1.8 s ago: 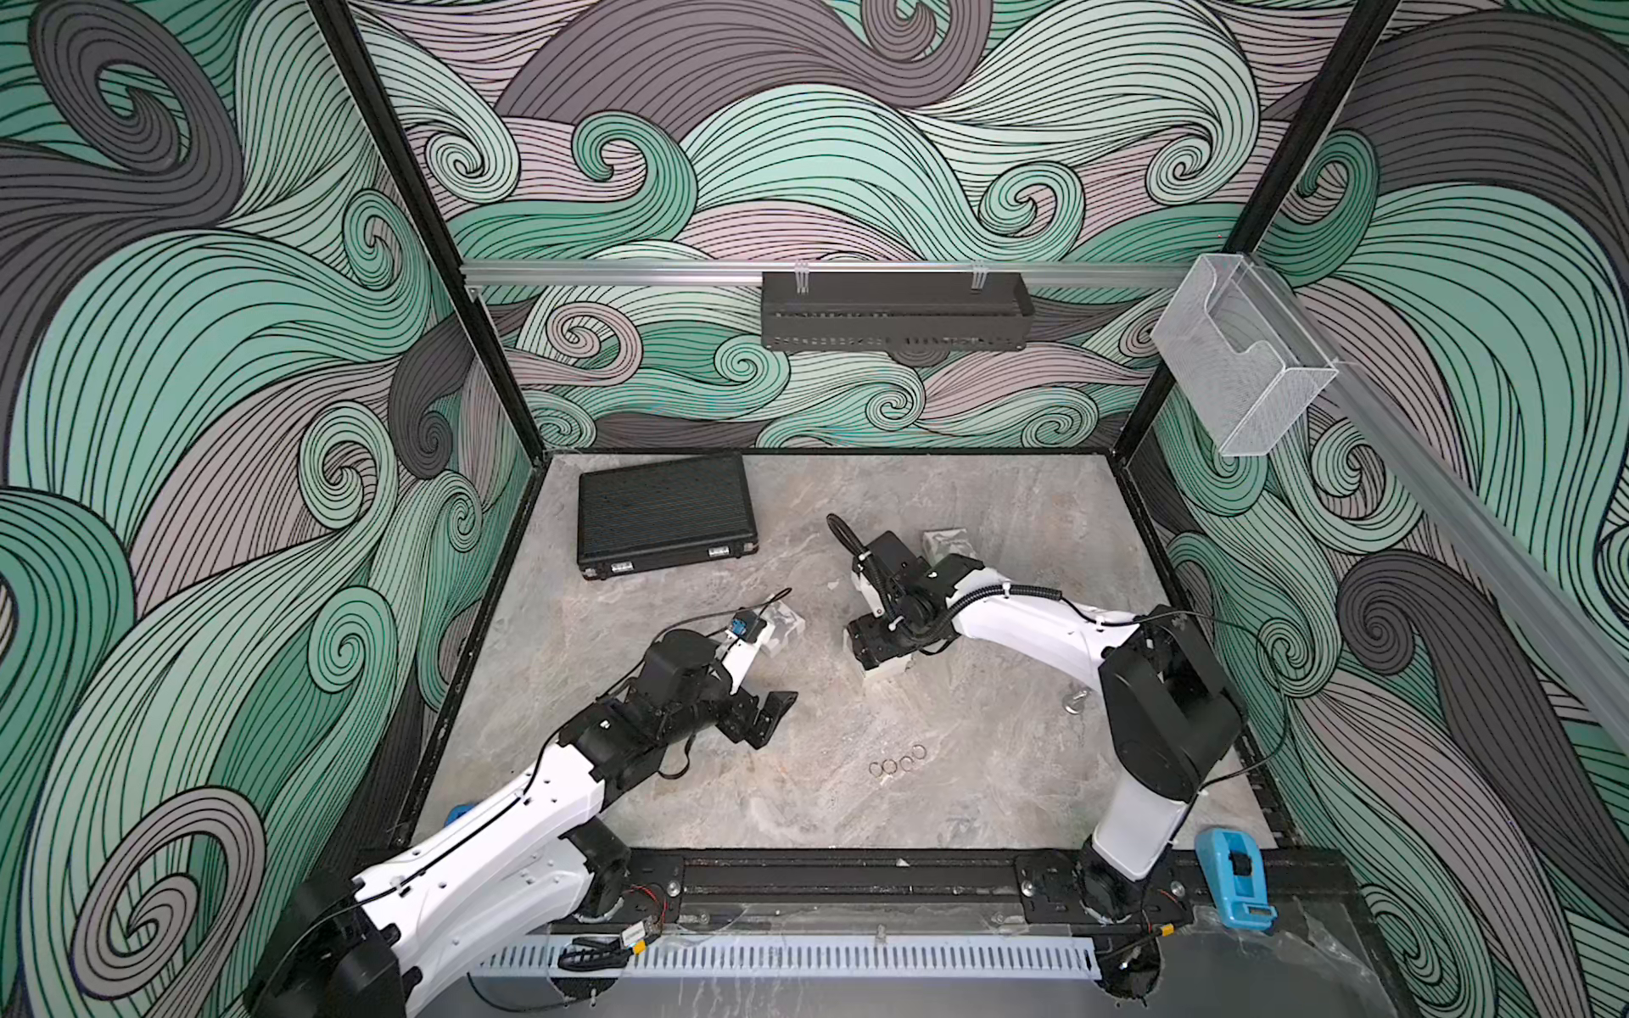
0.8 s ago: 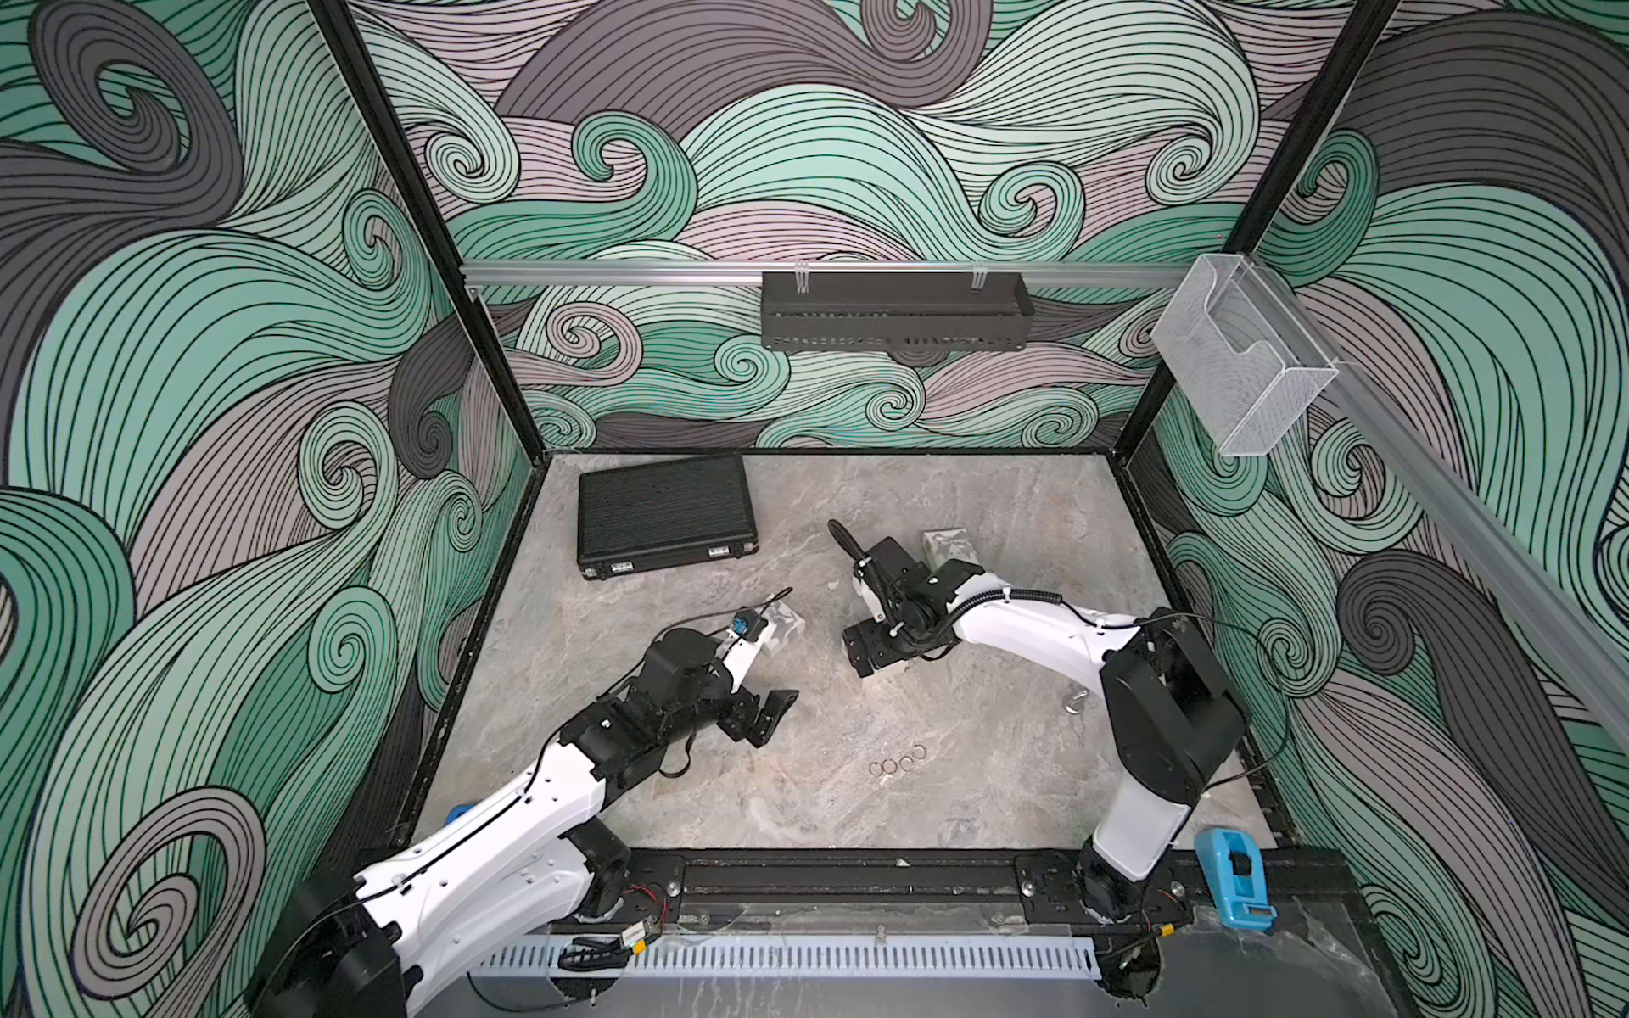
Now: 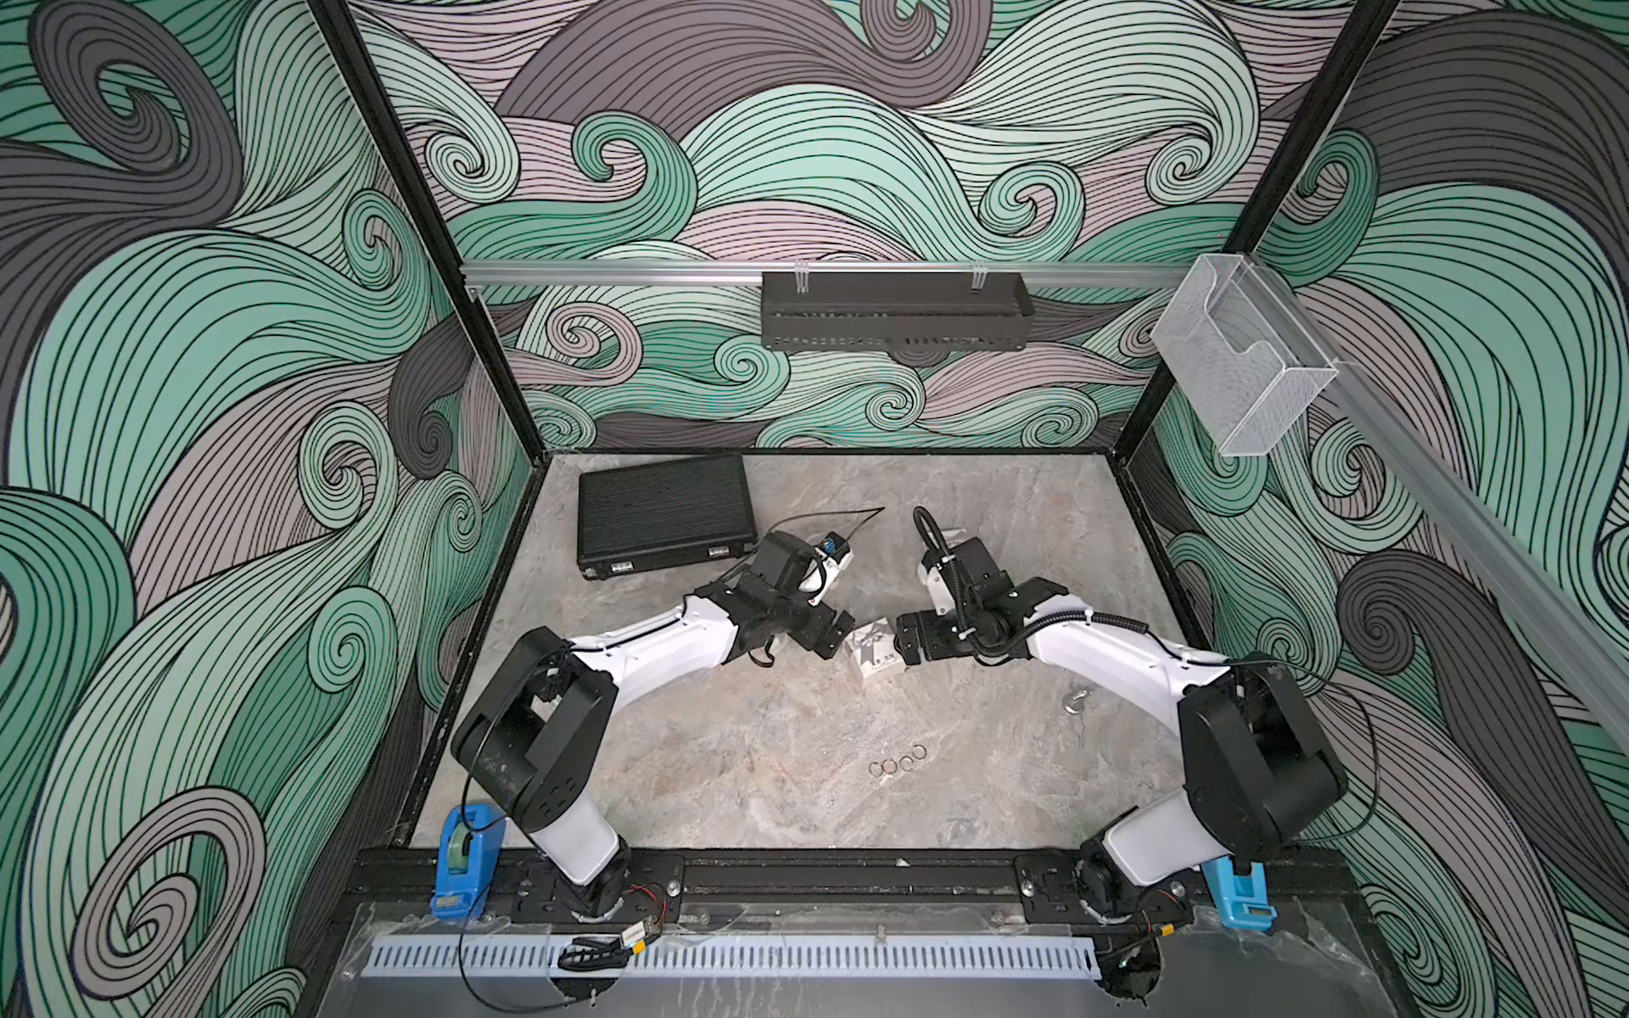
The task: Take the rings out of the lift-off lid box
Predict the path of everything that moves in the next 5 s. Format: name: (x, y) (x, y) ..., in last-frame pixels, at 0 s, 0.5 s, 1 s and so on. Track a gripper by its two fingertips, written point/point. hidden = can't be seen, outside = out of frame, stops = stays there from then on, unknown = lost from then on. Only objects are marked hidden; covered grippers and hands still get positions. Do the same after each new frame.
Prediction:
small white gift box with bow: (876, 649) (881, 652) (881, 652) (881, 652) (881, 652) (881, 655) (882, 655) (883, 652) (890, 596) (898, 567) (901, 570)
robot's left gripper: (806, 590)/(852, 627) (816, 603)/(860, 639) (817, 609)/(860, 643) (814, 611)/(858, 644) (814, 611)/(858, 644) (776, 594)/(826, 635) (735, 656)/(787, 697) (736, 658)/(788, 698) (738, 655)/(789, 695) (737, 655)/(788, 695) (731, 638)/(786, 676)
robot's right gripper: (897, 645)/(953, 637) (894, 646)/(950, 638) (896, 652)/(952, 646) (897, 653)/(953, 647) (901, 653)/(958, 647) (875, 639)/(930, 619) (852, 662)/(903, 636) (856, 659)/(897, 642) (867, 592)/(910, 583) (880, 571)/(920, 566) (874, 566)/(930, 559)

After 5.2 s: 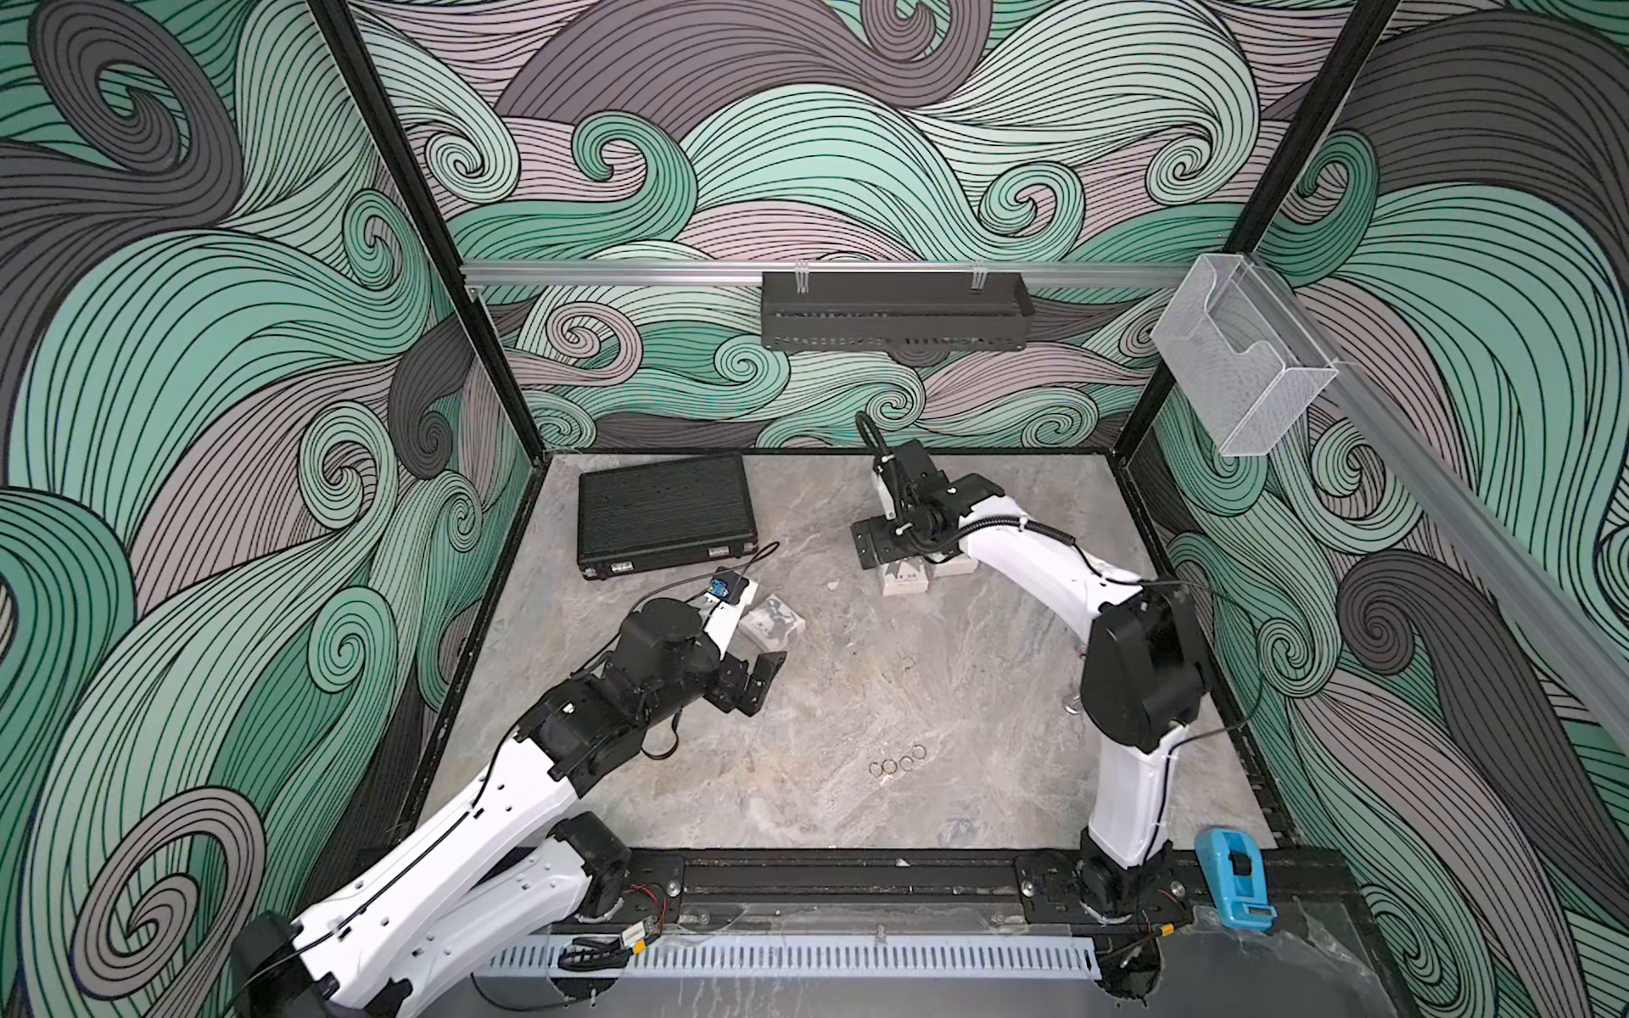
white box lid with bow: (776, 621) (776, 621) (776, 621) (776, 621) (779, 621) (835, 606) (883, 614) stops
white ring box base: (776, 629) (776, 629) (776, 629) (776, 629) (779, 629) (832, 616) (877, 625) (869, 628) stops
robot's left gripper: (724, 619)/(783, 655) (693, 652)/(753, 689) (693, 658)/(753, 695) (693, 658)/(753, 695) (692, 657)/(753, 694) (726, 630)/(782, 670) (800, 625)/(836, 680) (826, 606)/(859, 665) (831, 611)/(861, 666) (839, 603)/(868, 658) (844, 605)/(868, 651)
robot's right gripper: (859, 552)/(916, 537) (761, 633)/(805, 598) (749, 629)/(789, 599) (751, 630)/(788, 602) (760, 632)/(793, 608) (812, 612)/(845, 600) (858, 613)/(883, 619) (851, 608)/(868, 620) stops

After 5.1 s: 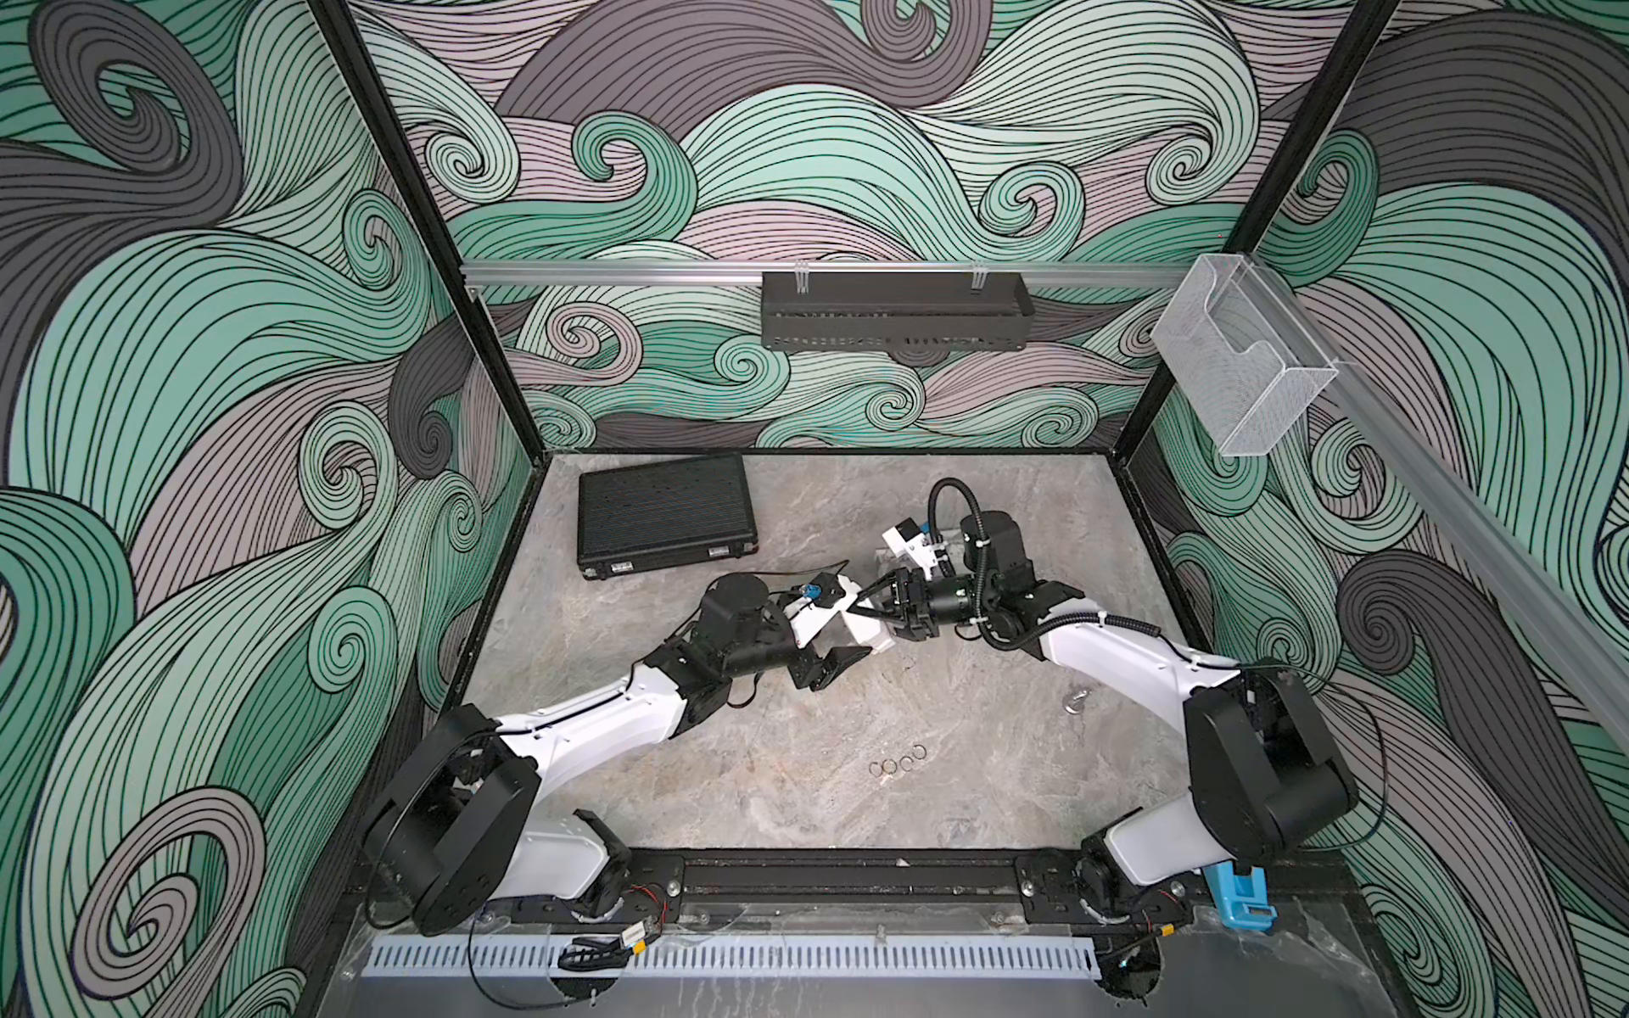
white box lid with bow: (873, 613) (876, 613) (880, 613) (899, 608) (967, 639) (973, 660) stops
robot's right gripper: (846, 607)/(858, 620) (846, 606)/(858, 620) (854, 606)/(865, 620) (880, 593)/(891, 608) (939, 633)/(977, 641) (946, 659)/(989, 658) (937, 653)/(996, 648) (904, 572)/(928, 571) (864, 601)/(875, 602) stops

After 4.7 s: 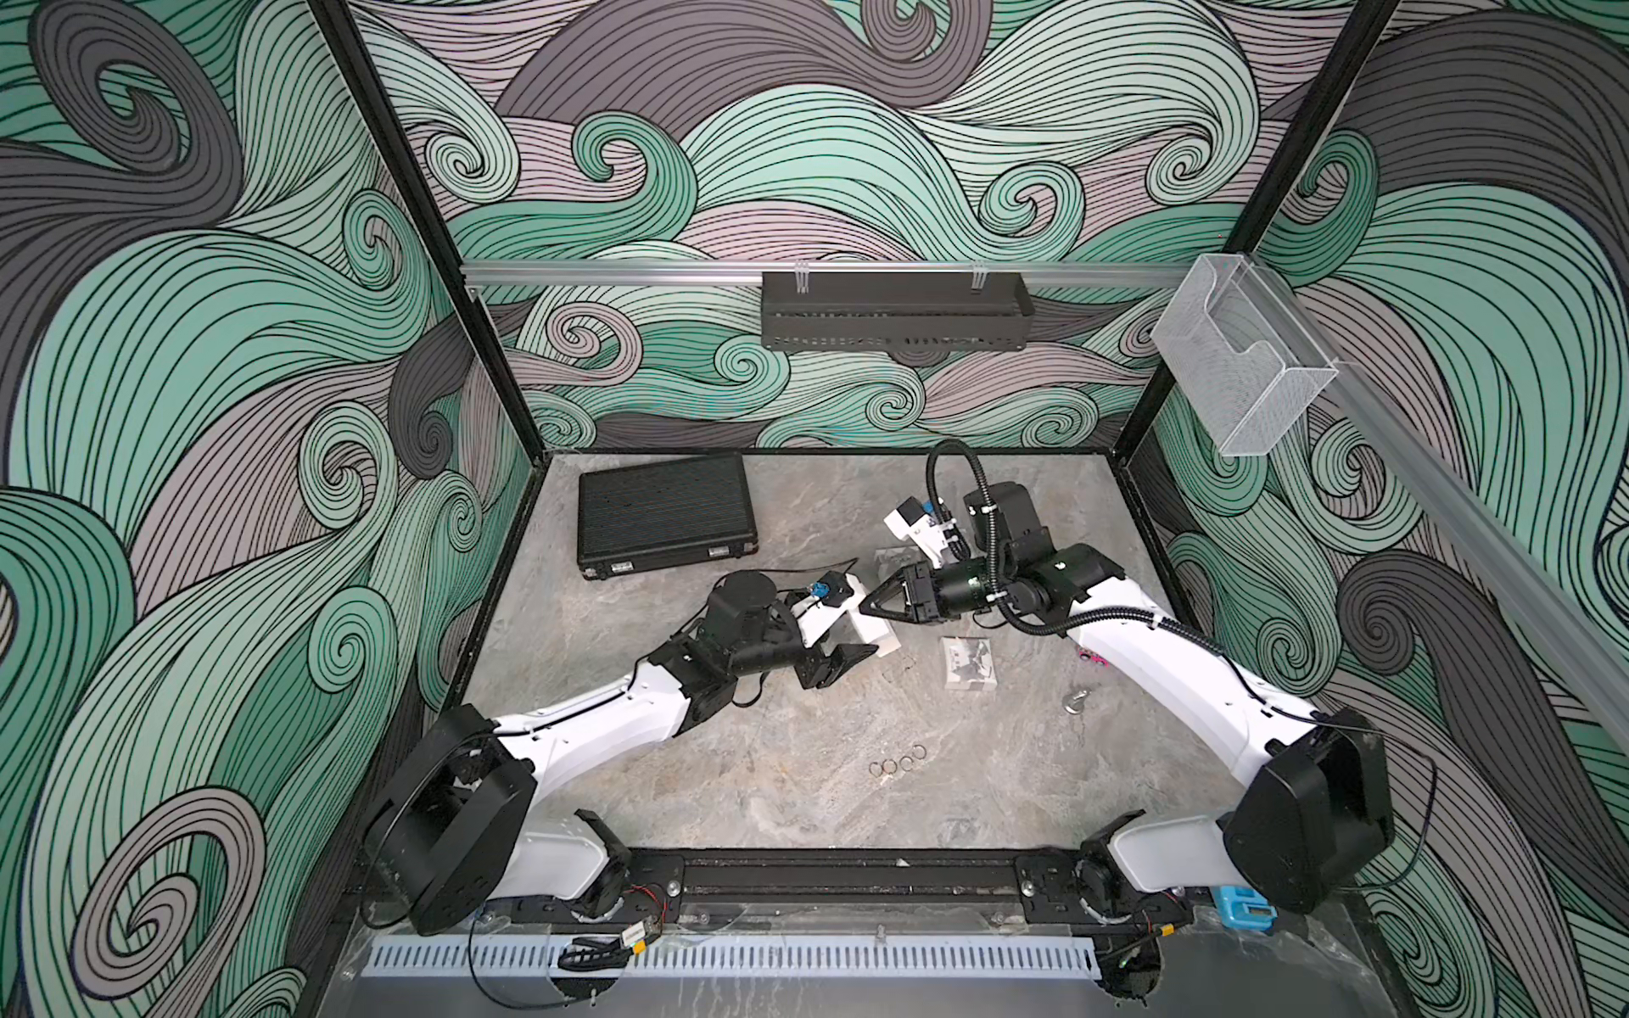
white ring box base: (865, 624) (868, 624) (898, 624) (888, 642) (875, 652) (873, 656) (871, 668) stops
robot's left gripper: (855, 609)/(875, 648) (856, 607)/(876, 646) (838, 596)/(870, 653) (790, 631)/(829, 686) (789, 632)/(828, 685) (772, 640)/(814, 692) (761, 653)/(804, 703) (758, 650)/(803, 698) (758, 647)/(804, 696) (785, 634)/(831, 677) (803, 623)/(848, 662)
robot's right gripper: (860, 608)/(869, 609) (861, 609)/(864, 610) (873, 612)/(875, 613) (882, 649)/(885, 649) (874, 648)/(876, 648) (859, 644)/(861, 643) (875, 687)/(875, 684) (870, 696)/(870, 690) (869, 699)/(874, 637) (870, 665)/(915, 637) (878, 674)/(901, 667)

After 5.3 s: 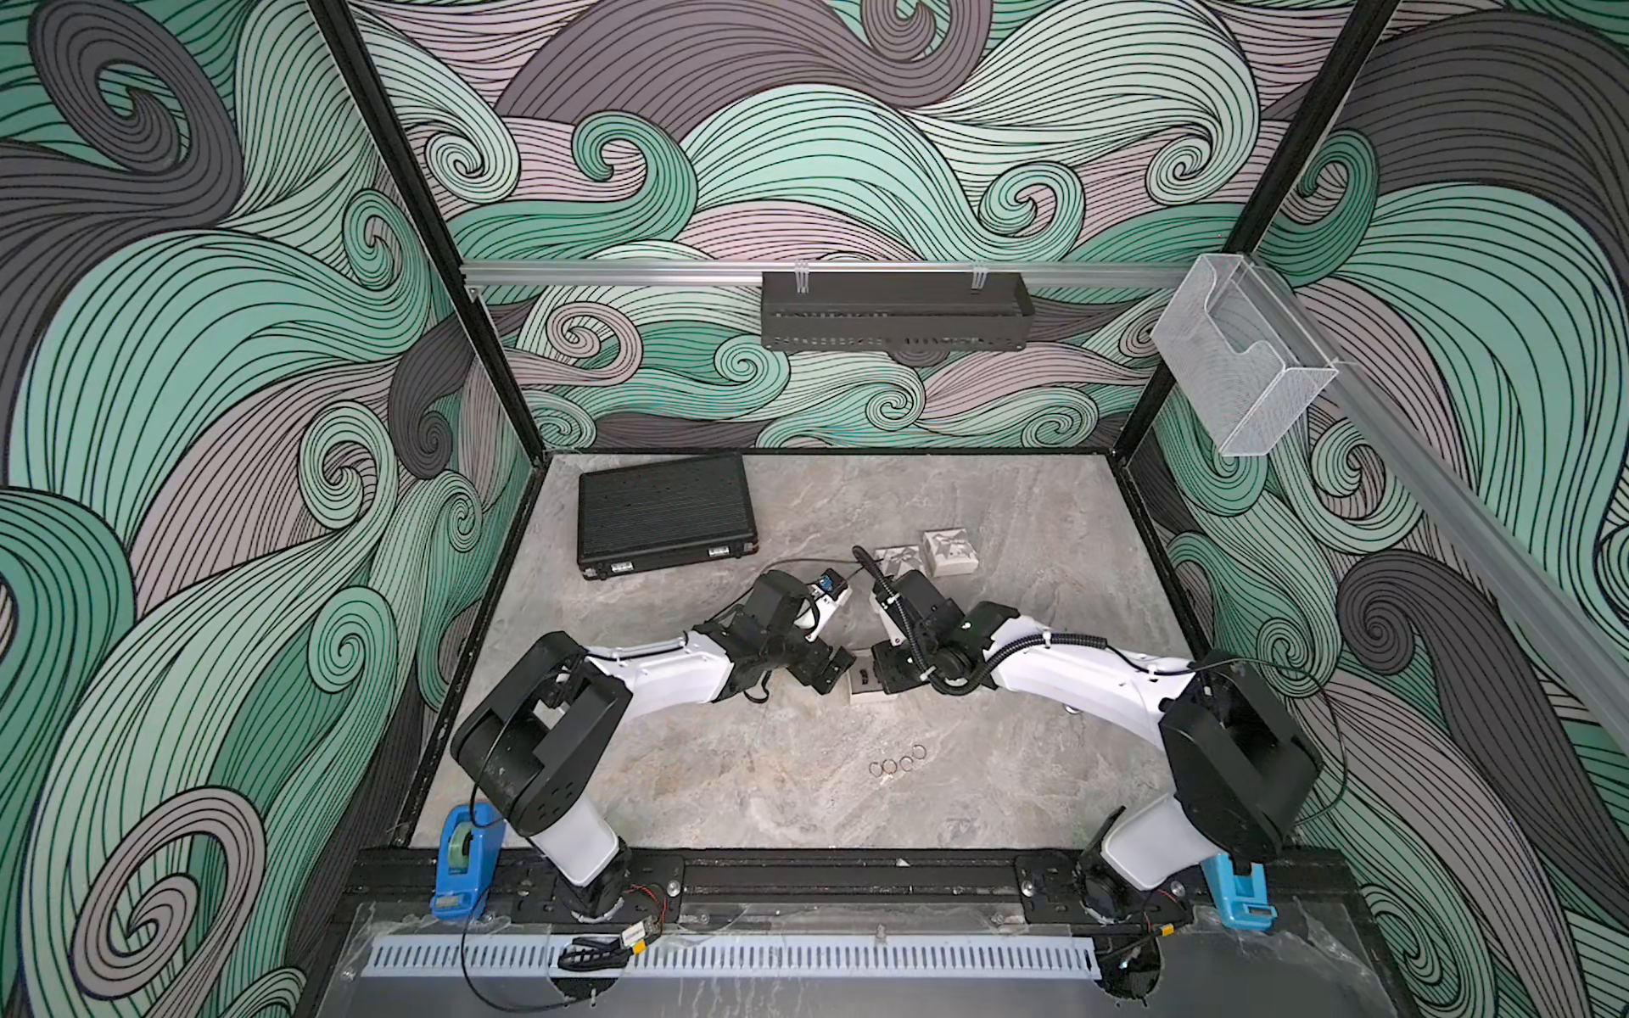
robot's right gripper: (875, 672)/(893, 667) (872, 675)/(889, 671) (873, 678)/(887, 675) (876, 677)/(884, 675) (876, 674)/(880, 673) (875, 667)/(878, 666) (874, 656)/(878, 655) (917, 697)/(921, 696) (911, 754)/(914, 753) (880, 744)/(883, 743) (879, 746)/(884, 746)

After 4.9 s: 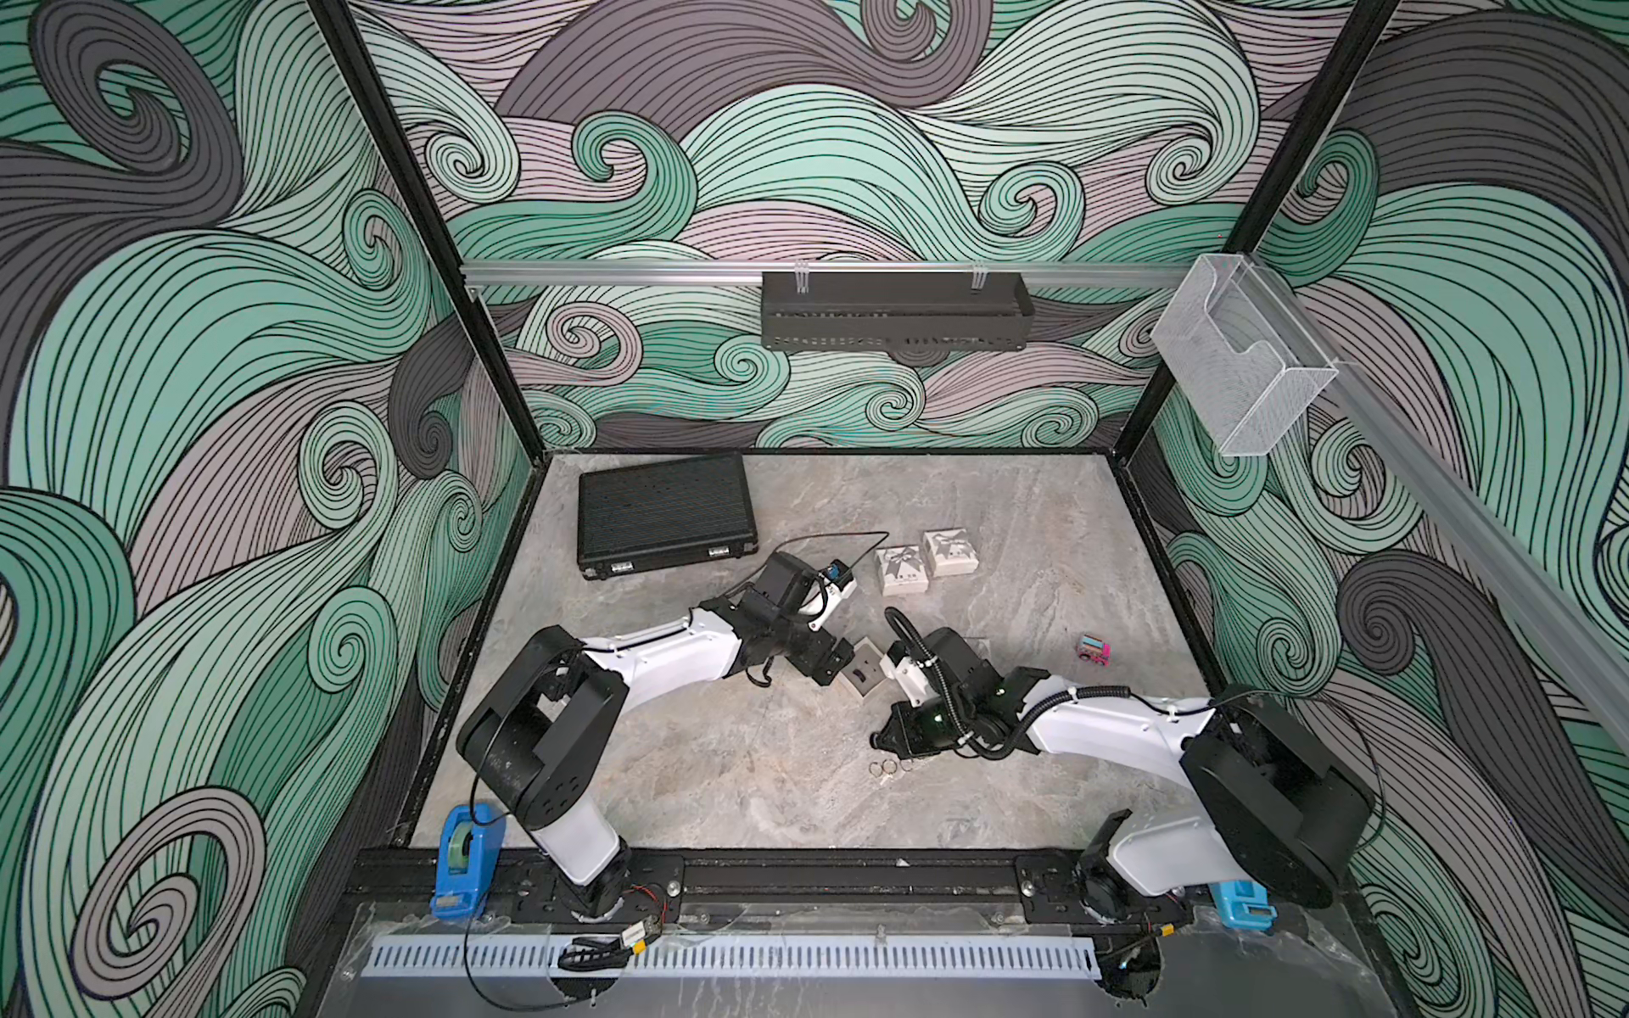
robot's right gripper: (878, 745)/(882, 745) (882, 749)/(893, 748) (863, 714)/(912, 693) (859, 680)/(881, 667) (848, 674)/(862, 666) (851, 672)/(861, 667) stops

